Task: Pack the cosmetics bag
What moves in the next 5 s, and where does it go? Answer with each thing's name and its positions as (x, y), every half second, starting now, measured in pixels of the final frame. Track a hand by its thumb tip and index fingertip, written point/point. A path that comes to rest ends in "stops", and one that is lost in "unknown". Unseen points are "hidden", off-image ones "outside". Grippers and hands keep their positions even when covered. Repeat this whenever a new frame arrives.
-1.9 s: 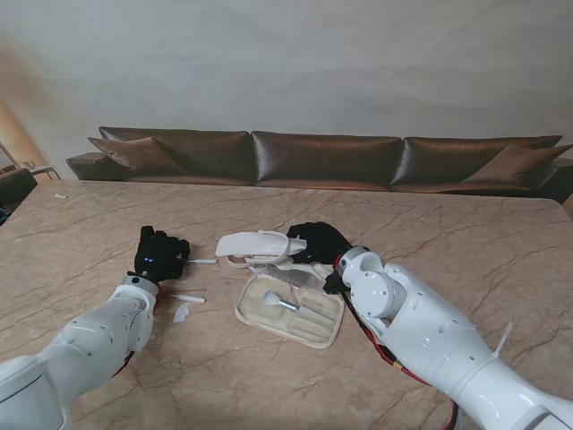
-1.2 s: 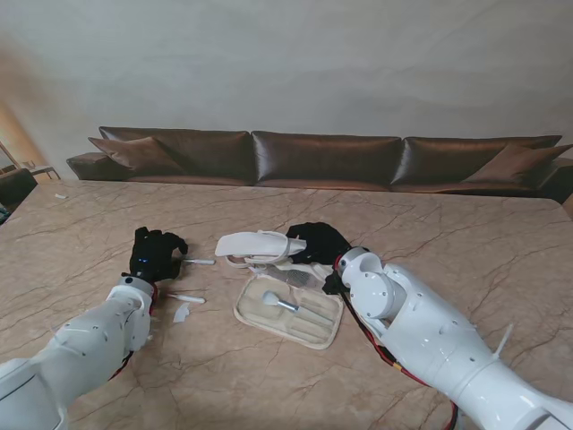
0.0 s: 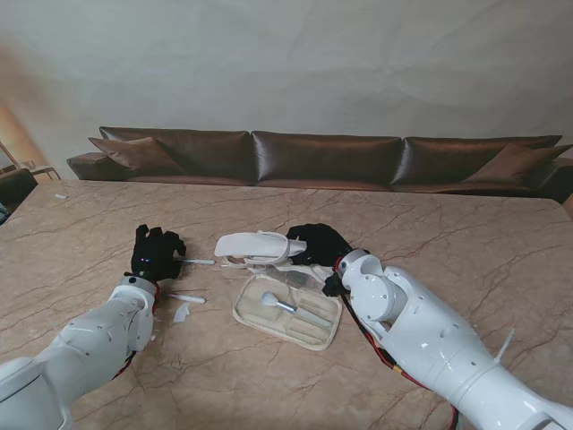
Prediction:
small brush with silver ferrule: (184, 261) (185, 260) (185, 260) (185, 260) (188, 260) (185, 263) (178, 271) (173, 283) (175, 292) (188, 296) (201, 299)
left hand: (178, 262)/(183, 254) (180, 261)/(184, 253) (184, 261)/(189, 255) (186, 262)/(190, 255) (188, 262)/(191, 255) (184, 266)/(188, 260) (178, 274)/(182, 267) (172, 285)/(176, 278) (173, 295)/(177, 288) (185, 298)/(190, 291) (197, 302)/(203, 294)

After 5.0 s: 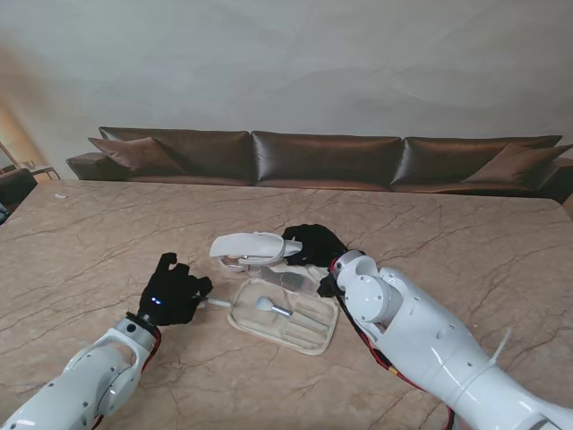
small brush with silver ferrule: (201, 299) (221, 308) (240, 317) (252, 321) (256, 319) (255, 321) (254, 321) (262, 322) (281, 327) (291, 329) (294, 331)
left hand: (197, 302)/(203, 294) (217, 310)/(224, 303) (237, 319)/(244, 311) (250, 323)/(257, 316) (254, 321)/(262, 314) (252, 322)/(260, 315) (251, 323)/(259, 316) (259, 324)/(268, 317) (276, 329)/(285, 323) (286, 329)/(295, 323) (263, 319)/(273, 303)

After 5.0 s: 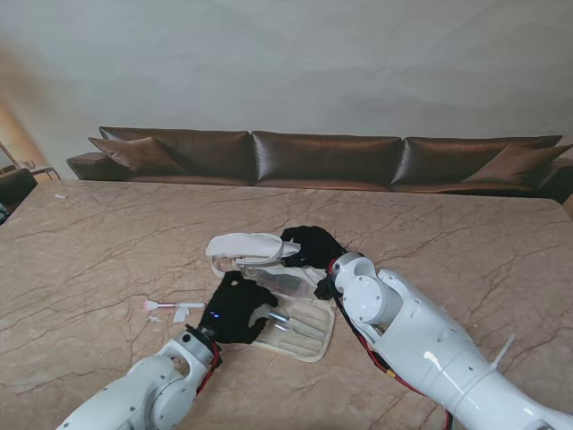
small brush with pink ferrule: (175, 305) (175, 305) (175, 306) (176, 307) (177, 307) (177, 303) (175, 296) (173, 295) (172, 293) stops
left hand: (265, 320)/(276, 304) (208, 305)/(212, 284) (164, 296)/(167, 276) (166, 302)/(169, 283) (171, 308)/(172, 291) (172, 308)/(175, 293) (170, 299)/(176, 291) (169, 297)/(176, 291) (171, 296)/(177, 289) (170, 294)/(175, 288) (166, 295)/(171, 288)

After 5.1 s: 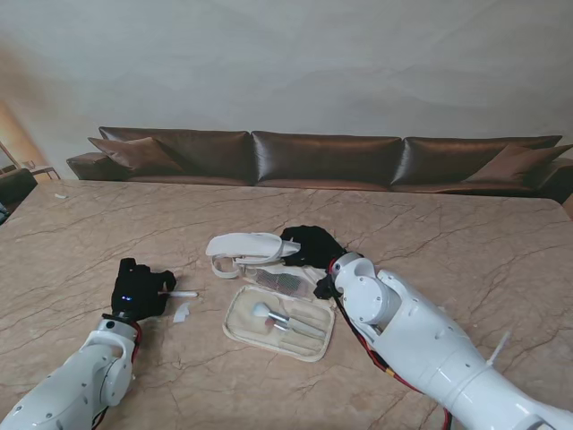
small brush with pink ferrule: (167, 294) (174, 298) (194, 307) (215, 315) (230, 320) (241, 328) (249, 329) (254, 333) (266, 338) (275, 343) (278, 345)
left hand: (166, 296)/(170, 288) (171, 300)/(177, 293) (189, 309)/(196, 302) (209, 316)/(217, 309) (225, 321)/(233, 314) (236, 329)/(245, 322) (245, 330)/(254, 324) (251, 334)/(260, 328) (263, 339)/(271, 332) (273, 341)/(281, 331) (271, 337)/(278, 321)

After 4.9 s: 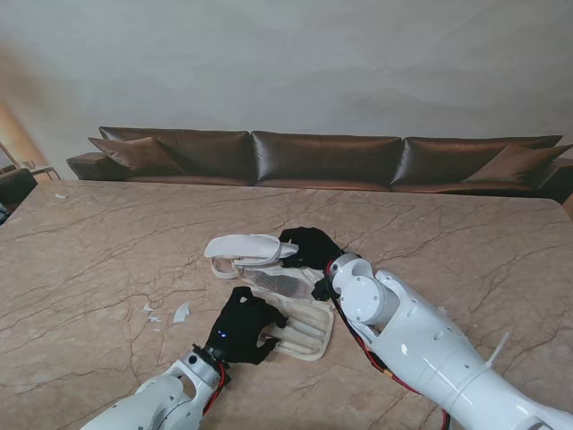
white cosmetics bag: (271, 295) (271, 296) (271, 296) (270, 296) (270, 294) (272, 284) (273, 275) (275, 273) (277, 276) (280, 280) (283, 281)
large brush with white bristles: (287, 321) (286, 322) (286, 322) (286, 322) (287, 321) (290, 308) (293, 292) hidden (292, 297) (294, 294) hidden
small brush with silver ferrule: hidden (293, 332) (293, 332) (293, 332) (294, 331) (293, 316) hidden hidden hidden hidden hidden
small brush with pink ferrule: (278, 345) (278, 346) (278, 346) (278, 346) (280, 341) (284, 317) (290, 294) (296, 288) (286, 295) (286, 298) (292, 290)
left hand: (276, 340)/(284, 325) (252, 323)/(257, 305) (200, 322)/(199, 317) (215, 346)/(219, 334) (227, 348)/(230, 328) (234, 310)/(241, 295) (252, 290)/(247, 277) (256, 274)/(240, 234) (250, 289)/(242, 237) (251, 289)/(243, 231) (255, 284)/(248, 239)

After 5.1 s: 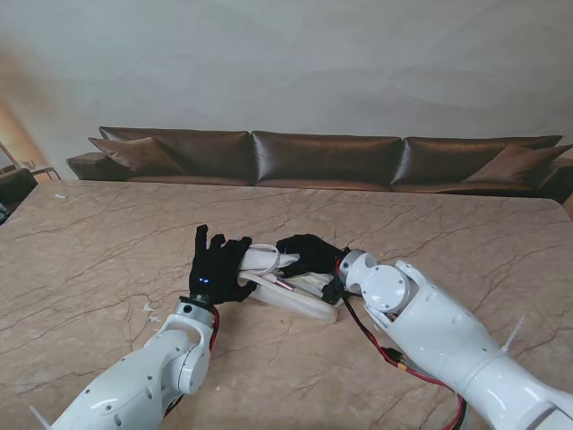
white cosmetics bag: (283, 281) (286, 282) (288, 282) (284, 282) (272, 277) (267, 267) (265, 266) (263, 265) (262, 263) (261, 261) (260, 259)
small brush with pink ferrule: (293, 288) (294, 286) (296, 284) (290, 282) (279, 276) (277, 264) (277, 262) (276, 258) (272, 253) (269, 248) (266, 245)
left hand: (255, 284)/(249, 240) (257, 283)/(252, 245) (260, 282)/(254, 246) (254, 284)/(246, 248) (243, 281)/(233, 247) (240, 275)/(226, 244) (240, 274)/(224, 243) (239, 272)/(222, 242) (237, 270)/(218, 241) (234, 267)/(215, 240) (233, 266)/(212, 239)
right hand: (280, 272)/(278, 247) (282, 271)/(280, 251) (292, 265)/(285, 249) (324, 268)/(311, 253) (339, 284)/(330, 268) (341, 298)/(330, 283) (335, 291)/(326, 273) (329, 289)/(320, 266) (326, 287)/(320, 272) (324, 284)/(319, 278) (322, 281)/(318, 279)

